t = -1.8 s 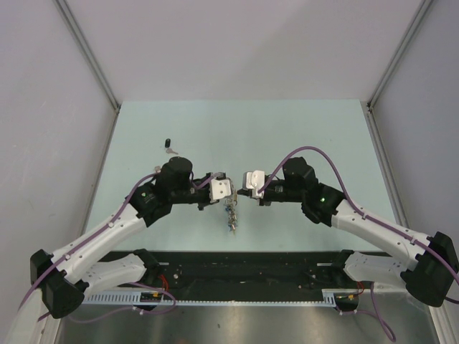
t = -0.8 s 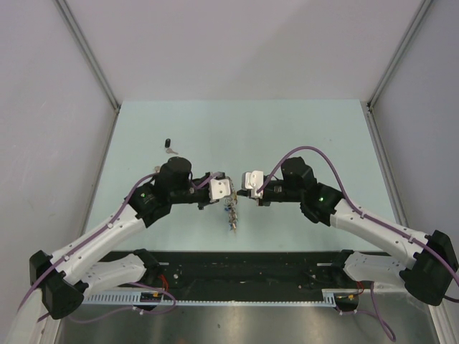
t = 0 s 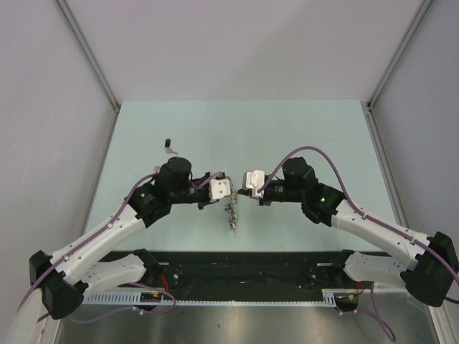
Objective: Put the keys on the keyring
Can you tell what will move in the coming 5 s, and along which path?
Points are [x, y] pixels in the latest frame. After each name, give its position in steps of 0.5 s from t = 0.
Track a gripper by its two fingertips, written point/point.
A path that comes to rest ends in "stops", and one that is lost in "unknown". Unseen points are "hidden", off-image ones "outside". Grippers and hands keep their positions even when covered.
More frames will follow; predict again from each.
robot's right gripper: [237, 192]/[237, 192] [237, 192]/[237, 192] [237, 192]/[237, 192] [237, 192]/[237, 192] [237, 192]/[237, 192] [236, 193]/[236, 193] [235, 194]/[235, 194] [235, 195]/[235, 195] [234, 196]/[234, 196] [236, 194]/[236, 191] [241, 184]/[241, 181]

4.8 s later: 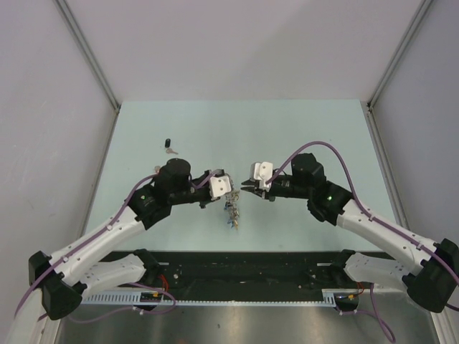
metal keyring disc with keys: [232, 199] [230, 194] [229, 188] [228, 186] [227, 185] [227, 184] [227, 183] stops
key with yellow tag: [234, 196] [233, 188] [232, 183] [232, 182] [231, 181] [231, 179] stops
robot's left gripper: [229, 189]/[229, 189] [228, 183]/[228, 183] [226, 178]/[226, 178] [226, 175]/[226, 175] [225, 174]/[225, 174] stops
robot's right gripper: [241, 188]/[241, 184] [236, 179]/[237, 176] [234, 177]/[235, 174] [232, 177]/[233, 176] [231, 177]/[232, 175] [231, 174]/[234, 167] [228, 172]/[232, 165] [229, 170]/[230, 169] [228, 171]/[228, 171] [228, 172]/[229, 169] [226, 173]/[226, 173]

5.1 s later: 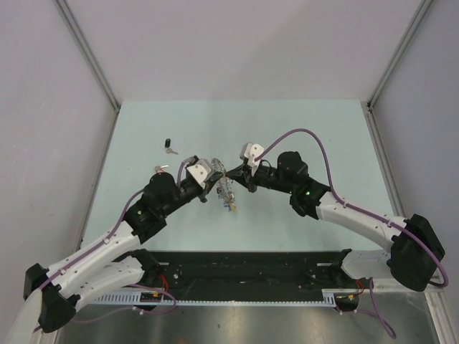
metal keyring disc with keys: [223, 181] [230, 195] [236, 199] [237, 202] [236, 204] [236, 206] [236, 206] [236, 205] [236, 200] [235, 191] [232, 191]
key with yellow tag: [227, 179] [238, 188] [240, 191] [240, 196] [241, 198] [241, 199] [241, 199] [242, 198] [241, 194] [238, 188] [237, 188]
robot's left gripper: [222, 173]/[222, 173] [217, 163]/[221, 167] [220, 167]/[225, 180] [228, 183]/[229, 196] [232, 186]/[232, 194] [234, 190]/[234, 195] [234, 192]/[234, 195] [236, 195]/[236, 195] [234, 184]/[234, 184] [232, 180]/[232, 180] [232, 176]/[232, 176]
robot's right gripper: [226, 174]/[226, 174] [231, 181]/[231, 181] [235, 183]/[235, 183] [235, 189]/[235, 189] [235, 192]/[235, 192] [235, 192]/[235, 192] [235, 192]/[235, 192] [234, 192]/[234, 192] [240, 185]/[240, 185] [239, 183]/[239, 183] [234, 183]/[234, 183]

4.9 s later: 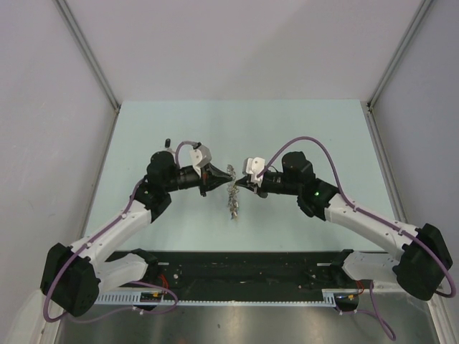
metal keyring disc with keys: [232, 189] [232, 198] [238, 198] [236, 202] [236, 205] [235, 207] [233, 198] [234, 191] stops
key with yellow tag: [236, 187] [239, 191] [242, 193] [241, 197] [240, 200] [240, 200] [237, 189] [237, 186] [236, 183] hidden hidden
robot's left gripper: [232, 177]/[232, 177] [231, 171]/[232, 175] [226, 171]/[230, 184] [228, 181]/[229, 193] [232, 192]/[232, 198] [234, 197]/[234, 197] [231, 186]/[231, 186] [231, 180]/[231, 180] stops
robot's right gripper: [235, 183]/[235, 183] [234, 185]/[234, 185] [238, 187]/[238, 187] [237, 191]/[237, 191] [236, 193]/[236, 193] [236, 194]/[236, 194] [241, 190]/[241, 190] [240, 189]/[241, 187] [232, 187]/[235, 177] [228, 185]/[232, 176] [230, 180]/[232, 176]

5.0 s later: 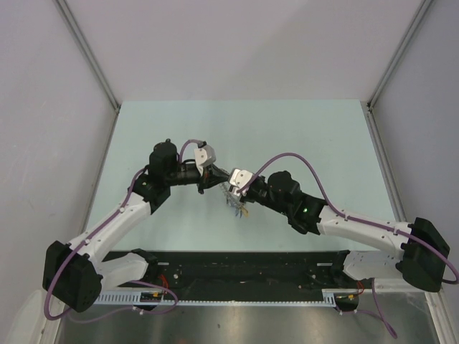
metal keyring disc with keys: [234, 190] [234, 191] [233, 188] [232, 187] [229, 190] [228, 191] [233, 196] [237, 199] stops
key with yellow tag: hidden hidden hidden [237, 189] [239, 207] [230, 204] [239, 202] [243, 204] stops
robot's left gripper: [231, 178]/[231, 178] [230, 177]/[230, 177] [232, 177]/[232, 177] [230, 176]/[230, 176] [229, 174]/[229, 174] [230, 182]/[230, 182] [240, 189]/[240, 189] [218, 154]/[235, 170] [148, 137]/[173, 134] [112, 166]/[138, 159] [106, 180]/[131, 170]
robot's right gripper: [230, 179]/[232, 176] [233, 177]/[233, 177] [235, 176]/[236, 176] [240, 174]/[240, 174] [243, 173]/[247, 166] [257, 163]/[267, 154] [264, 169]/[280, 159] [265, 164]/[286, 154] [292, 157]/[315, 154] [333, 159]/[359, 165] [340, 167]/[368, 173]

